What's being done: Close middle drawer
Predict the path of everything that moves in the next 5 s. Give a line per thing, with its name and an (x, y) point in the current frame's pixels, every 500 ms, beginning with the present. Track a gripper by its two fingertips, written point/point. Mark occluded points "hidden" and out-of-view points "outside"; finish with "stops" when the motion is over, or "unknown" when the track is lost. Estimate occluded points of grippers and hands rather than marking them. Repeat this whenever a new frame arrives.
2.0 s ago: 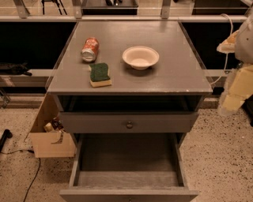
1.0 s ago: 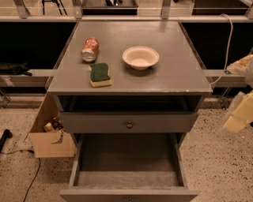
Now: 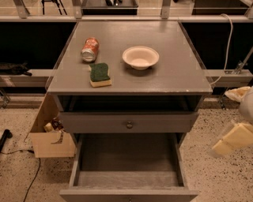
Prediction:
robot gripper: (213, 153)/(226, 94) (197, 175)/(216, 119) (192, 183)/(213, 129) (187, 186)/(209, 134) (179, 191)/(204, 142) (181, 192)/(207, 142) (178, 192)/(204, 144) (171, 188)/(191, 144) (169, 187)/(186, 144) (169, 188)/(183, 146) (167, 190)/(179, 148)

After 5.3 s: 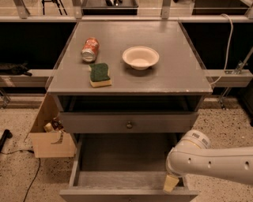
robot gripper: (166, 191)/(176, 150) (169, 199)/(176, 155) (167, 199)/(173, 156) (161, 199)/(167, 156) (163, 200)/(168, 157) (164, 200)/(169, 160) (164, 200)/(166, 162) (162, 200)/(164, 163) (162, 200)/(163, 167) (163, 200)/(163, 176) (164, 196)/(163, 189)

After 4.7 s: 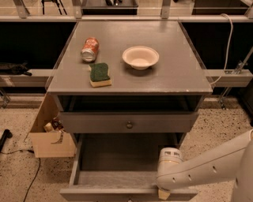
robot gripper: (163, 199)/(163, 180) (164, 196)/(163, 189) (164, 196)/(163, 189) (164, 196)/(163, 189) (164, 196)/(163, 189) (164, 196)/(163, 189) (164, 196)/(163, 189) (164, 196)/(163, 188) (164, 197)/(164, 185) (164, 196)/(164, 188) (164, 195)/(164, 189)

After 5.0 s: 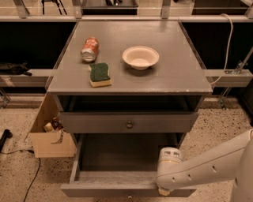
gray wooden drawer: (129, 162) (129, 161) (128, 160) (128, 160) (128, 160) (128, 160) (128, 159) (128, 157) (128, 154) (128, 152) (128, 151)
robot gripper: (164, 195)/(164, 189) (164, 196)/(164, 186) (164, 195)/(164, 186) (164, 194)/(164, 187) (164, 194)/(164, 188) (165, 193)/(165, 187) (165, 192)/(164, 186) (164, 188)/(163, 182) (162, 184)/(162, 178) (161, 181)/(161, 175) (162, 180)/(161, 174)

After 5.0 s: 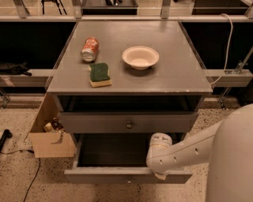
gray wooden drawer: (128, 151) (128, 151) (128, 151) (128, 151) (128, 149) (129, 145) stops
robot gripper: (162, 180)/(161, 174) (161, 182)/(160, 169) (160, 185)/(160, 164) (159, 184)/(159, 164) (158, 177)/(158, 171) (159, 172)/(158, 166) (157, 169)/(157, 163) (157, 169)/(157, 163) (156, 175)/(156, 154) (155, 180)/(155, 144) (155, 179)/(156, 142)

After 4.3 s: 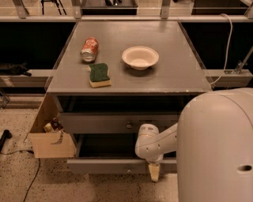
robot gripper: (155, 181)/(155, 145) (155, 179)/(156, 143) (155, 177)/(157, 141) (156, 176)/(158, 140) (158, 175)/(161, 139) (158, 177)/(161, 140) (162, 183)/(161, 145) (166, 197)/(163, 160) (167, 196)/(164, 173) (166, 190)/(165, 182) (166, 189)/(165, 183)

